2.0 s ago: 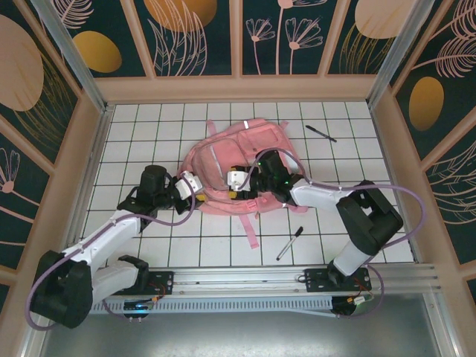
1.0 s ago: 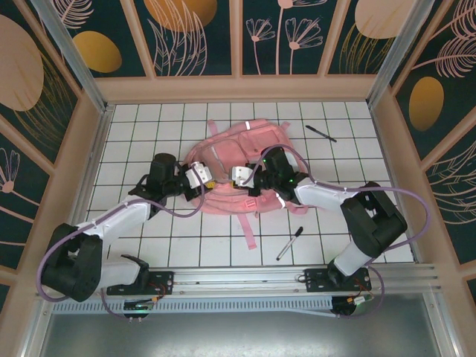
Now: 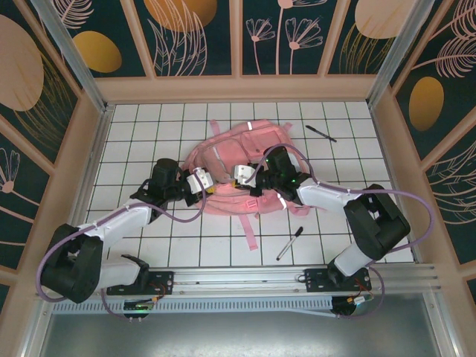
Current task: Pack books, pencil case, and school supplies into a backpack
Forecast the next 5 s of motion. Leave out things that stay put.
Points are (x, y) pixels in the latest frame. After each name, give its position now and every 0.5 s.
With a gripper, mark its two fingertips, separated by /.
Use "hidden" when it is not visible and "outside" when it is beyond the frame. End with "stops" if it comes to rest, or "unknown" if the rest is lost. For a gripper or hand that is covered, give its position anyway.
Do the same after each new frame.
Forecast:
robot's left gripper: (212, 178)/(215, 185) (215, 182)/(215, 182) (208, 186)/(211, 195) (210, 182)/(213, 189) (213, 180)/(215, 188) (212, 181)/(215, 191) (210, 177)/(214, 187) (211, 181)/(214, 188) (215, 186)/(216, 188) (207, 183)/(207, 183) (198, 177)/(198, 177)
robot's right gripper: (230, 181)/(230, 180) (231, 182)/(231, 182) (231, 182)/(231, 181) (231, 181)/(231, 181) (232, 182)/(232, 181) (231, 182)/(231, 182) (231, 184)/(231, 184) (230, 184)/(230, 184) (230, 186)/(230, 185) (230, 184)/(230, 184) (227, 186)/(228, 167)

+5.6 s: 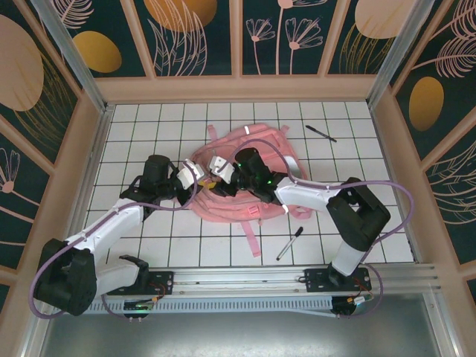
pink backpack: (245, 176) (244, 174) (239, 179) (240, 181) (240, 182) (237, 186) (233, 188) (231, 187) (230, 186) (234, 182) (244, 169)
robot's left gripper: (204, 180)/(204, 180) (201, 178)/(201, 178) (187, 172)/(187, 172) (189, 175)/(189, 175) (187, 176)/(187, 176) (186, 176)/(186, 176) (181, 159)/(187, 166) (189, 166)/(199, 193) (212, 182)/(213, 186) (215, 169)/(215, 169) (230, 152)/(230, 152)
robot's right gripper: (209, 183)/(213, 171) (216, 179)/(217, 178) (228, 194)/(227, 193) (209, 191)/(212, 175) (209, 186)/(209, 186) (215, 195)/(215, 195) (217, 198)/(217, 198) (221, 188)/(221, 188) (221, 192)/(219, 182) (261, 135)/(288, 134) (289, 211)/(300, 226)

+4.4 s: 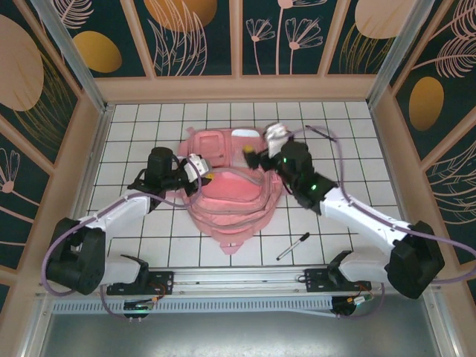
pink backpack: (231, 184) (243, 170) (248, 162) stops
white marker with black cap: (293, 246) (293, 246) (291, 245) (284, 226) (275, 190) (271, 164) hidden hidden hidden hidden hidden
black pen: (321, 133) (321, 133) (321, 133) (321, 133) (321, 133) (321, 133) (321, 133) (321, 133) (322, 133) (318, 139) (309, 146)
robot's left gripper: (214, 171)/(214, 171) (227, 155)/(227, 155) (238, 146)/(238, 146) (242, 148)/(242, 149) (246, 153)/(246, 154) (248, 155)/(248, 155) (248, 155)/(248, 155) (240, 156)/(240, 156) (236, 155)/(236, 155) (237, 156)/(237, 156) (239, 153)/(239, 153)
robot's right gripper: (247, 146)/(273, 132) (289, 209)/(301, 224) (291, 229)/(300, 242) (293, 233)/(294, 234) (282, 178)/(283, 178) (274, 147)/(278, 157) (308, 129)/(315, 145) (321, 129)/(337, 134) (319, 132)/(332, 130) (322, 132)/(324, 132) (310, 144)/(310, 144)

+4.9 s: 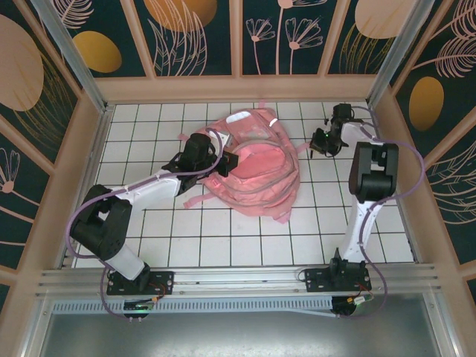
pink backpack: (251, 162) (251, 162) (251, 161) (251, 161) (251, 161) (250, 160) (247, 171) (245, 179) (245, 179) (245, 179) (238, 176)
black pen: (313, 146) (291, 149) (268, 153) (250, 155) hidden hidden hidden hidden hidden hidden hidden
robot's left gripper: (238, 154)/(239, 155) (241, 150)/(241, 150) (244, 148)/(244, 148) (247, 152)/(250, 154) (239, 140)/(249, 151) (235, 153)/(245, 160) (235, 189)/(243, 198) (251, 180)/(255, 198) (264, 193)/(264, 194) (266, 195)/(266, 195) (253, 187)/(253, 187)
robot's right gripper: (311, 145)/(311, 145) (293, 146)/(293, 146) (258, 155)/(261, 161) (276, 144)/(282, 154) (291, 160)/(299, 166) (287, 169)/(291, 171) (277, 148)/(282, 150) (300, 152)/(309, 155) (275, 201)/(280, 201) (267, 202)/(272, 201) (275, 189)/(275, 189)

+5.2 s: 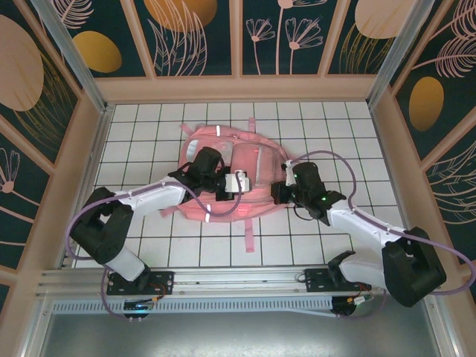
pink backpack: (234, 174) (242, 171) (250, 168) (253, 167) (240, 165) (227, 160) (220, 161) stops
robot's left gripper: (246, 185)/(246, 185) (210, 149)/(221, 159) (210, 163)/(219, 160) (226, 179)/(227, 178) (207, 170)/(207, 170) (181, 156)/(190, 151) (186, 177)/(194, 170) (187, 172)/(187, 172) (184, 167)/(184, 167) (155, 133)/(181, 134) (131, 161)/(159, 159)
robot's right gripper: (271, 187)/(271, 187) (237, 189)/(237, 189) (229, 197)/(229, 197) (226, 198)/(226, 198) (245, 194)/(245, 194) (221, 189)/(221, 189) (202, 197)/(202, 197) (226, 194)/(226, 194) (254, 181)/(254, 181) (266, 166)/(292, 158) (326, 173)/(354, 178)

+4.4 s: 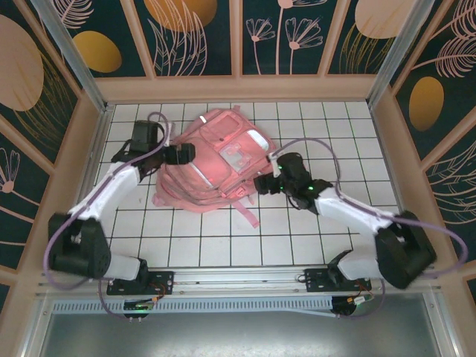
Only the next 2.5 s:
robot's left gripper: (167, 148)/(191, 148) (135, 160)/(163, 159) (127, 157)/(155, 153) (130, 165)/(157, 161) stops
robot's right gripper: (256, 178)/(276, 169) (323, 166)/(352, 171) (322, 168)/(348, 171) (320, 159)/(346, 161) stops

